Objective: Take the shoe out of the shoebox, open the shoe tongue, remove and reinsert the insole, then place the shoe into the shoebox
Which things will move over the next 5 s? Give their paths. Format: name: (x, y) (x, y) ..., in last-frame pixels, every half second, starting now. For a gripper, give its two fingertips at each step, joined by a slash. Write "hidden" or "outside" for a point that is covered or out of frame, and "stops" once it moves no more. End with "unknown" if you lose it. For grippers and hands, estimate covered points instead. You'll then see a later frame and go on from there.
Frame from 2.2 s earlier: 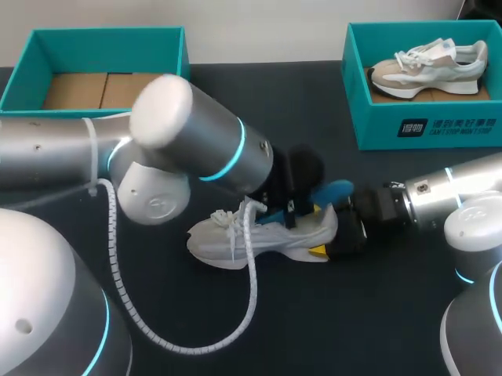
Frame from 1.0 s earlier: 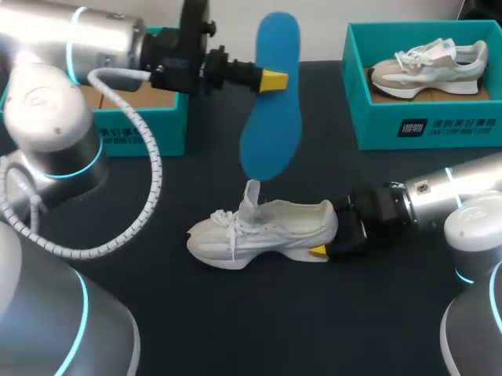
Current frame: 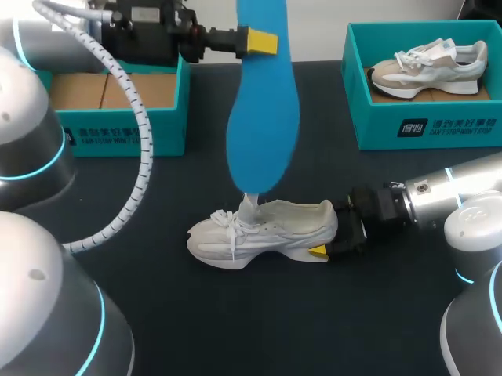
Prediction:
blue and black insole: (264, 89) (272, 85) (295, 87) (289, 103) (285, 117) stops
robot's left gripper: (276, 51)/(276, 50) (282, 40)/(283, 39) (303, 32)/(304, 31) (307, 68)/(308, 67) (296, 77)/(296, 76) stops
robot's right gripper: (309, 255)/(306, 226) (309, 255)/(306, 226) (309, 255)/(306, 226) (309, 255)/(306, 226) (309, 255)/(306, 226) (309, 255)/(306, 226) (311, 257)/(307, 223) (321, 250)/(317, 215) (322, 243)/(320, 205) (319, 239)/(317, 200) (306, 234)/(307, 196)

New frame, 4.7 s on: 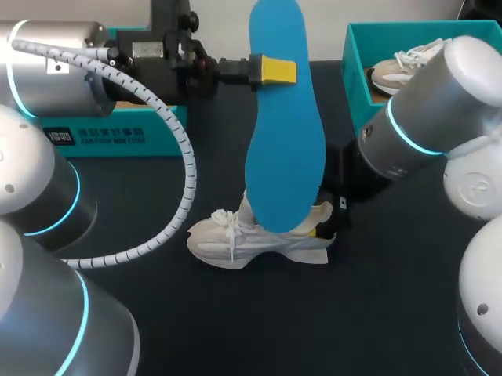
white and beige sneaker: (264, 234) (264, 234) (264, 234) (264, 234) (265, 235) (265, 236) (270, 234) (276, 227) (278, 221) (277, 222) (274, 232)
robot's right gripper: (313, 239)/(313, 200) (303, 235)/(304, 197) (298, 240)/(302, 202) (290, 227)/(290, 190) (279, 227)/(279, 209) (282, 226)/(282, 225) (290, 230)/(291, 229) (299, 228)/(300, 227) (299, 222)/(300, 222) (289, 233)/(290, 233) (291, 243)/(292, 243)

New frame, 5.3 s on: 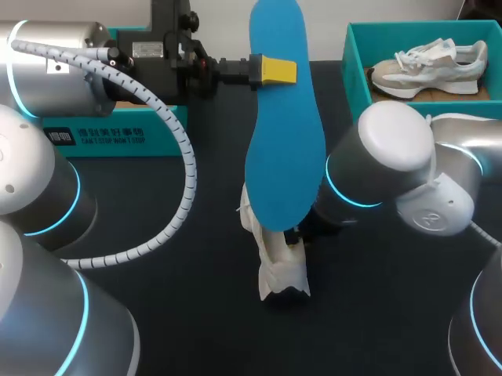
blue and black insole: (284, 119) (284, 119) (284, 119) (284, 119) (284, 119) (284, 119) (284, 119) (284, 119) (272, 110) (249, 93) (238, 81)
robot's left gripper: (295, 78)/(296, 77) (295, 78)/(296, 77) (295, 78)/(296, 77) (295, 78)/(296, 77) (295, 78)/(296, 77) (295, 78)/(296, 77) (295, 78)/(296, 77) (295, 78)/(296, 77) (291, 82)/(291, 82) (249, 77)/(249, 78) (245, 80)/(245, 83)
robot's right gripper: (289, 248)/(295, 247) (277, 235)/(311, 241) (290, 235)/(327, 242) (286, 220)/(321, 233) (296, 191)/(322, 213) (304, 193)/(325, 218) (297, 161)/(308, 191) (296, 137)/(303, 169) stops

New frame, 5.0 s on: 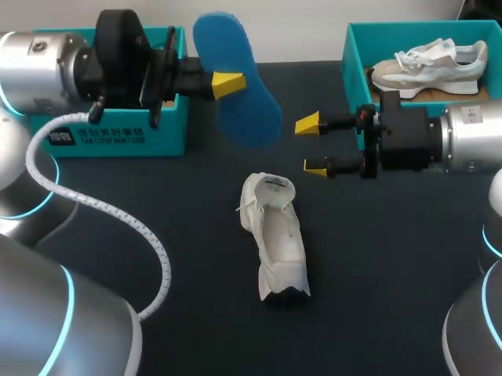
blue and black insole: (238, 81) (223, 95) (218, 109) (223, 121) (235, 141) (266, 160) (275, 160) (279, 162) (282, 166) (280, 169) (277, 171)
robot's left gripper: (245, 80)/(245, 83) (223, 95)/(223, 98) (223, 117)/(223, 119) (224, 127)/(224, 129) (239, 157)/(239, 159) (272, 175)/(272, 176) (282, 186)/(282, 187) (271, 170)/(272, 184) (239, 137)/(235, 169) (255, 122)/(231, 151) (259, 121)/(220, 143)
robot's right gripper: (295, 135)/(303, 168) (295, 135)/(303, 168) (295, 135)/(303, 168) (295, 135)/(303, 168) (290, 131)/(298, 163) (277, 133)/(283, 158) (277, 144)/(278, 150) (278, 148)/(279, 149) (284, 153)/(285, 154) (281, 156)/(281, 158) (278, 156)/(279, 158)

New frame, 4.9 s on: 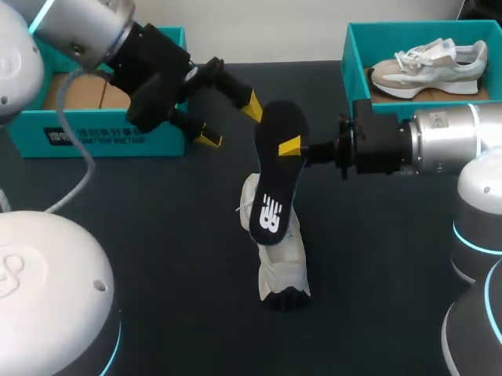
blue and black insole: (278, 171) (275, 172) (275, 170) (273, 169) (272, 168) (272, 168) (273, 169) (274, 169) (274, 169) (272, 166) (267, 168)
robot's left gripper: (258, 121)/(222, 145) (269, 116)/(225, 138) (284, 117)/(229, 130) (291, 115)/(235, 119) (296, 116)/(240, 116) (296, 116)/(240, 116) (273, 115)/(220, 122) (254, 111)/(208, 131) (244, 109)/(210, 136) (239, 110)/(212, 141) (240, 119)/(222, 152)

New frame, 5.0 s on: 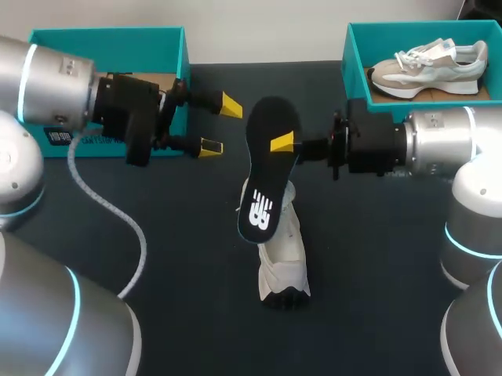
blue and black insole: (267, 168) (260, 172) (256, 173) (255, 175) (251, 176) (246, 177) (242, 178) (235, 177) (228, 174) stops
robot's left gripper: (240, 119)/(222, 152) (246, 131)/(239, 155) (255, 144)/(254, 153) (259, 141)/(259, 148) (262, 142)/(261, 147) (262, 146)/(261, 149) (259, 148)/(259, 151) (250, 157)/(250, 161) stops
robot's right gripper: (270, 152)/(270, 154) (261, 159)/(261, 160) (259, 158)/(259, 159) (257, 158)/(257, 160) (253, 159)/(253, 160) (251, 159)/(252, 160) (260, 148)/(264, 168) (284, 146)/(301, 160) (292, 159)/(306, 147) (307, 179)/(318, 150) (316, 193)/(320, 151)

